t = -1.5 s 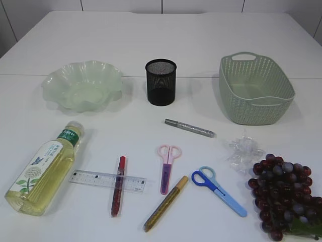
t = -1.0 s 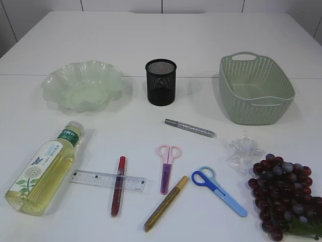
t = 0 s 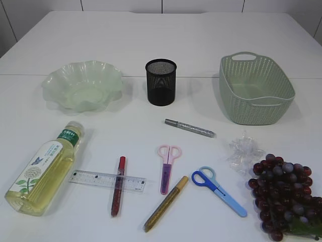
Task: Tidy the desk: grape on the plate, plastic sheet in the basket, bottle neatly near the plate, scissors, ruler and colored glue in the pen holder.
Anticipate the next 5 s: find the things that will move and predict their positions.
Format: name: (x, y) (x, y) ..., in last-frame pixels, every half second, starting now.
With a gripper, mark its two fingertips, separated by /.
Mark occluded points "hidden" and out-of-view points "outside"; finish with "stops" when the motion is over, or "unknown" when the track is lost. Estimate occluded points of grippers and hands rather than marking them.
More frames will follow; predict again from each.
bunch of dark red grapes: (287, 198) (287, 198) (287, 198) (287, 198) (287, 198) (287, 197) (287, 196) (288, 195) (290, 191) (298, 177) (307, 144)
robot's left gripper: outside outside outside outside outside/(1, 118) outside/(1, 122) outside/(0, 124) outside/(0, 124) outside outside outside
robot's right gripper: outside outside outside outside (298, 172)/outside (288, 173)/(319, 171) (286, 182)/(316, 179) (285, 188)/(311, 185) (292, 186)/(301, 185) (306, 173)/(314, 172) outside

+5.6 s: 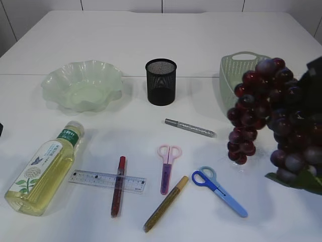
bunch of dark red grapes: (283, 124) (234, 108) (197, 108) (197, 109) (197, 108) (196, 107) (194, 105) (195, 100) (199, 106) (203, 112) (206, 118)
robot's left gripper: outside/(0, 132) outside/(5, 123) (54, 110)/(69, 115) (105, 87)/(115, 104) (119, 51)/(132, 82) (139, 52)/(151, 84) (149, 53)/(164, 78) (159, 53)/(173, 77) (162, 53)/(179, 76) (164, 57)/(182, 76) (152, 58)/(171, 75)
robot's right gripper: (277, 111)/(284, 111) (203, 96)/(211, 96) (184, 93)/(191, 93) (184, 93)/(191, 93) (183, 93)/(191, 93) (182, 92)/(190, 92) (178, 89)/(186, 90) (174, 87)/(182, 87) (179, 87)/(187, 87) (182, 87)/(190, 87) (167, 106)/(175, 106)

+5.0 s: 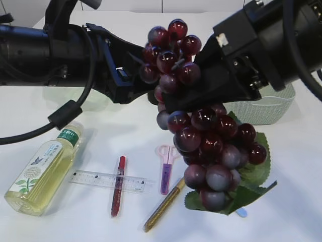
bunch of dark red grapes: (206, 118) (200, 112) (210, 111) (208, 99) (207, 105) (204, 103) (204, 102) (207, 103) (199, 105) (183, 105) (167, 103)
robot's left gripper: (152, 58)/(171, 75) (156, 60)/(174, 80) (154, 63)/(170, 85) (160, 93)/(166, 123) (166, 74)/(176, 103) (177, 68)/(188, 97) (182, 74)/(188, 88) (184, 78)/(186, 84) (173, 73)/(175, 77) (173, 67)/(175, 72) (169, 64)/(171, 68)
robot's right gripper: (167, 106)/(175, 106) (165, 95)/(173, 96) (179, 97)/(187, 97) (174, 79)/(182, 80) (169, 87)/(178, 88) (165, 84)/(173, 86) (164, 84)/(172, 85) (164, 84)/(172, 85) (181, 100)/(198, 98) (212, 116)/(238, 105) (266, 117)/(297, 102)

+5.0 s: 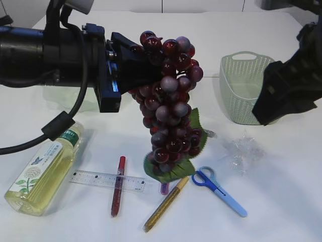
bunch of dark red grapes: (169, 106) (146, 70) (116, 36) (78, 18) (85, 36) (86, 58) (92, 72) stops
robot's left gripper: (169, 65)/(171, 69) (149, 51)/(152, 54) outside outside (73, 11)/(77, 11) (75, 37)/(83, 39) (69, 33)/(87, 36) (76, 11)/(95, 15) (105, 12)/(117, 14) (87, 43)/(99, 47) (60, 46)/(75, 47)
robot's right gripper: (259, 118)/(290, 103) (305, 103)/outside (317, 120)/outside (312, 120)/outside (309, 121)/outside (309, 121)/outside (309, 121)/outside (309, 121)/outside (311, 123)/outside (309, 123)/outside (306, 124)/outside

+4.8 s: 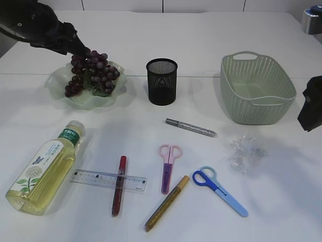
crumpled clear plastic sheet: (246, 153) (246, 153) (246, 153) (246, 153) (246, 154) (246, 156) (250, 147) (263, 87) (259, 79) (245, 80) (241, 80)
robot's left gripper: (72, 50)/(86, 52) (37, 38)/(55, 40) (13, 48)/(33, 49) outside/(13, 114) outside/(12, 119) outside/(16, 115) outside/(20, 111) outside/(19, 114) stops
robot's right gripper: (307, 123)/outside (297, 116)/outside (268, 138)/(295, 130) (241, 149)/(268, 140) (235, 152)/(261, 143) (239, 159)/(255, 153) (247, 152)/(254, 150) (258, 89)/(265, 87) (261, 71)/(268, 70) (251, 77)/(277, 75) (268, 89)/(295, 88)

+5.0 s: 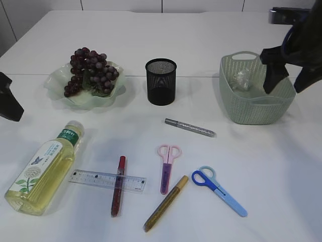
bottle of yellow tea: (44, 170) (44, 170) (44, 170) (44, 170) (44, 170) (44, 170) (45, 169) (45, 169) (45, 163) (40, 129) (25, 103)
robot's left gripper: outside/(21, 115) (6, 128)/(27, 127) (24, 145)/(44, 149) (22, 148)/(51, 156) (29, 159)/(57, 166) (34, 167)/(62, 174) (37, 174)/(62, 181) (40, 174)/(60, 179) (41, 170)/(61, 175) (38, 130)/(58, 136) (19, 117)/(41, 123)
robot's right gripper: (268, 89)/(295, 88) (308, 125)/outside (317, 127)/outside (314, 126)/outside (313, 123)/outside (312, 122)/outside stops

